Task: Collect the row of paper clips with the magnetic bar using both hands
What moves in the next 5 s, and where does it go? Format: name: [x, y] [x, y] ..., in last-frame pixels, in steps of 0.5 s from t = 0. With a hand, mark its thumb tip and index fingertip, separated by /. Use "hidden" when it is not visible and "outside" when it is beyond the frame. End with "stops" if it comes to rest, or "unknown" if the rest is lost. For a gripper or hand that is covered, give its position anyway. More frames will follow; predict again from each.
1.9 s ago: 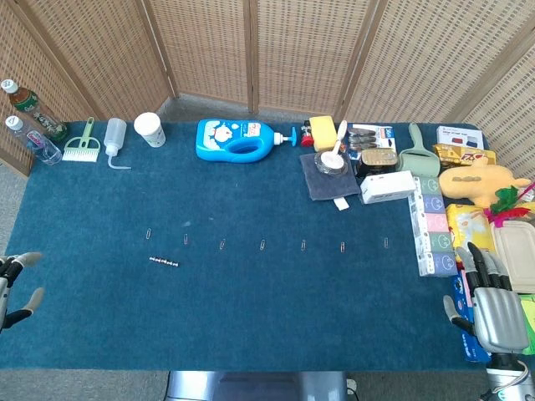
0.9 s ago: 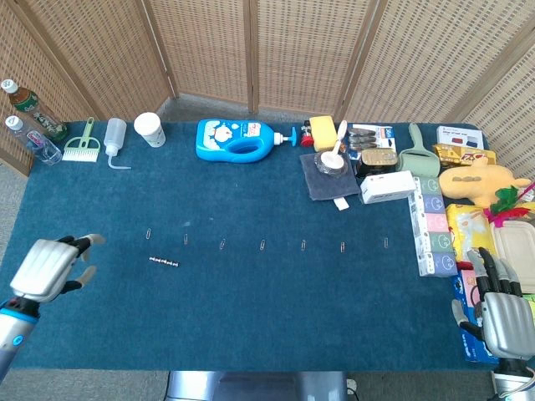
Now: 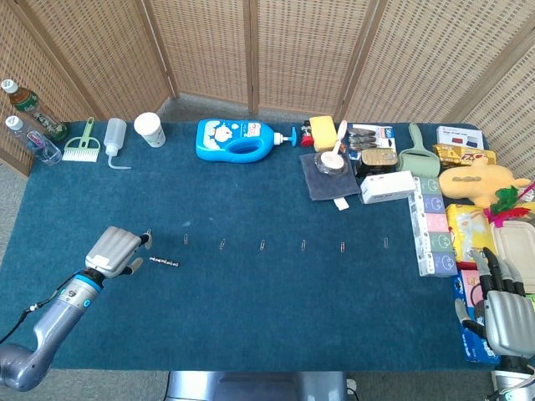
silver beaded magnetic bar: [164, 261] [164, 261] [164, 261] [164, 261] [164, 261] [165, 261] [166, 257] [155, 246] [130, 235] [127, 231] [139, 231]
left robot hand: [141, 259]/[148, 247] [150, 260]/[155, 249] [154, 262]/[158, 254] [156, 262]/[159, 254] [157, 261]/[160, 255] [157, 261]/[160, 256] [157, 257]/[159, 252] [148, 246]/[150, 241] [124, 237]/[126, 231] [123, 233]/[125, 228] [135, 233]/[136, 228]
right robot hand: [458, 300]/[472, 251] [461, 301]/[480, 252] [467, 303]/[486, 256] [470, 304]/[488, 257] [471, 305]/[490, 259] [472, 307]/[492, 260] stops

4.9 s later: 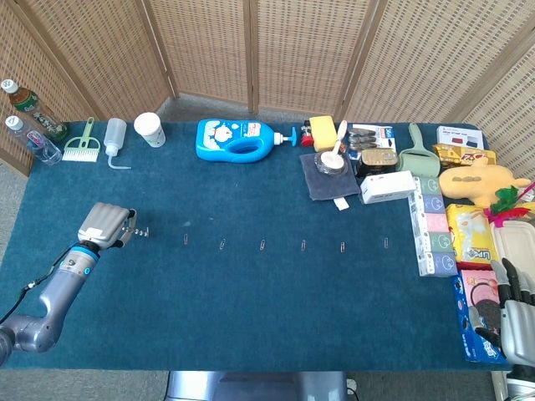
silver beaded magnetic bar: [135, 231] [156, 230] [173, 230] [184, 229] [205, 232] [213, 235] [216, 238] [226, 236] [245, 236] [254, 238] [257, 236]
metal paper clip: [148, 232] [168, 231] [185, 231] [196, 230] [217, 233] [224, 237] [227, 240] [238, 238] [255, 238] [264, 240] [268, 238]
metal paper clip: [186, 239] [186, 239] [186, 238] [194, 237] [215, 240] [222, 244] [225, 246] [235, 244] [253, 244] [262, 246] [265, 244]
metal paper clip: [222, 244] [222, 244] [222, 244] [222, 244] [222, 244] [222, 244] [222, 244] [233, 241] [250, 242] [259, 244] [262, 243]
left robot hand: [130, 233]/[132, 228] [151, 232]/[153, 226] [168, 232]/[171, 226] [179, 231]/[182, 226] [201, 233]/[203, 228] [209, 237]/[212, 231] [212, 240]/[215, 234] [223, 237]/[226, 232] [242, 238]/[244, 232] [251, 239]/[253, 233] [254, 238]/[256, 232]
right robot hand: [471, 307]/[492, 261] [475, 309]/[497, 263] [479, 312]/[502, 267] [481, 314]/[505, 268] [483, 315]/[508, 269] [486, 316]/[512, 272] [489, 317]/[516, 273] [489, 318]/[516, 274] [494, 322]/[522, 278] [499, 325]/[529, 282] [501, 326]/[532, 283]

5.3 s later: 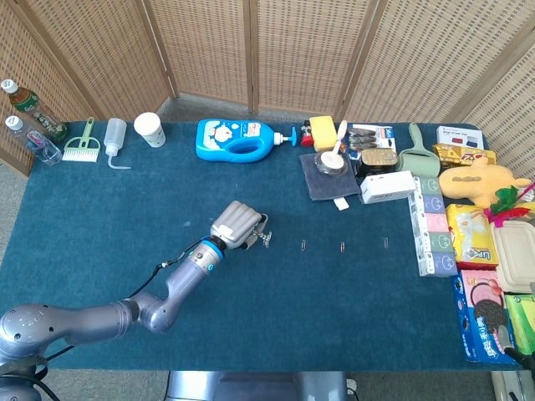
metal paper clip: [270, 236] [272, 237] [275, 231] [278, 230] [281, 233] stops
metal paper clip: [267, 242] [270, 243] [273, 237] [278, 234] [282, 235] stops
metal paper clip: [265, 241] [268, 241] [271, 235] [276, 233] [281, 234] stops
metal paper clip: [267, 241] [270, 241] [273, 235] [277, 233] [282, 235] stops
left robot hand: [256, 236]/[258, 231] [259, 237]/[262, 231] [262, 232]/[264, 227] [266, 233]/[270, 222] [271, 237]/[276, 218] [261, 240]/[268, 211] [201, 246]/[203, 222] [146, 260]/[144, 240] [106, 276]/[103, 257] [93, 277]/[90, 259] [89, 276]/[87, 258]
right robot hand: [502, 327]/[532, 283] [501, 326]/[532, 283] [501, 326]/[532, 283] [502, 326]/[533, 283] [504, 327]/[533, 284] [498, 319]/[528, 274] [476, 302]/[500, 255] [430, 286]/[441, 238] [370, 272]/[365, 223] [314, 254]/[303, 211] [295, 238]/[286, 203]

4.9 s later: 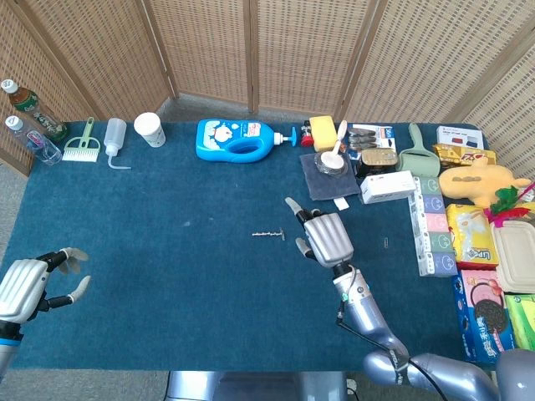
right robot hand: [298, 239]/[287, 199] [283, 236]/[282, 220] [278, 240]/[274, 227] [270, 239]/[267, 229] stops

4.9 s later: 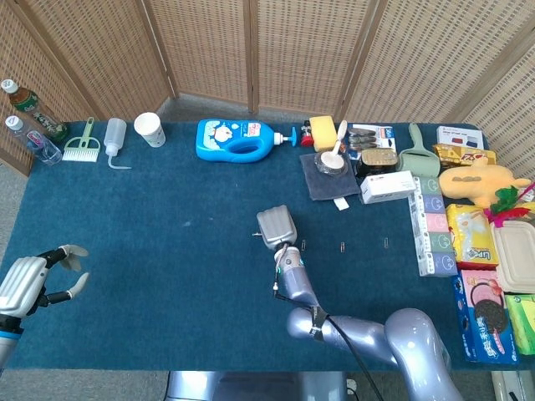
silver beaded magnetic bar: [267, 234] [267, 234] [267, 234] [268, 234] [268, 234] [269, 233] [273, 231] [287, 231] [295, 235] [294, 238] [292, 239]
right robot hand: [267, 236]/[264, 231] [267, 236]/[264, 231] [267, 236]/[264, 231] [267, 236]/[264, 231] [267, 236]/[264, 231] [267, 236]/[265, 231] [273, 233]/[271, 228] [287, 234]/[287, 228] [294, 237]/[294, 231] [293, 240]/[293, 235] [291, 241]/[291, 236]

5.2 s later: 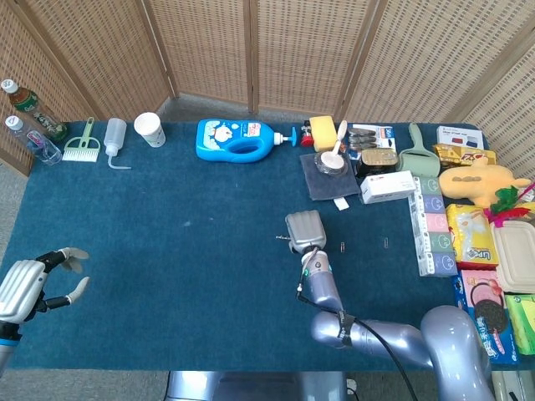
silver beaded magnetic bar: [292, 239] [309, 231] [328, 235] [334, 237] [335, 239] [336, 237] [347, 232] [364, 230] [372, 233] [376, 236] [378, 237]
right robot hand: [290, 241]/[290, 236] [309, 234]/[309, 228] [327, 237]/[328, 231] [333, 240]/[334, 234] [334, 241]/[335, 235] [336, 240]/[336, 233] [346, 235]/[347, 228] [364, 233]/[366, 227] [371, 236]/[373, 230] [375, 238]/[379, 233] [378, 240]/[380, 234]

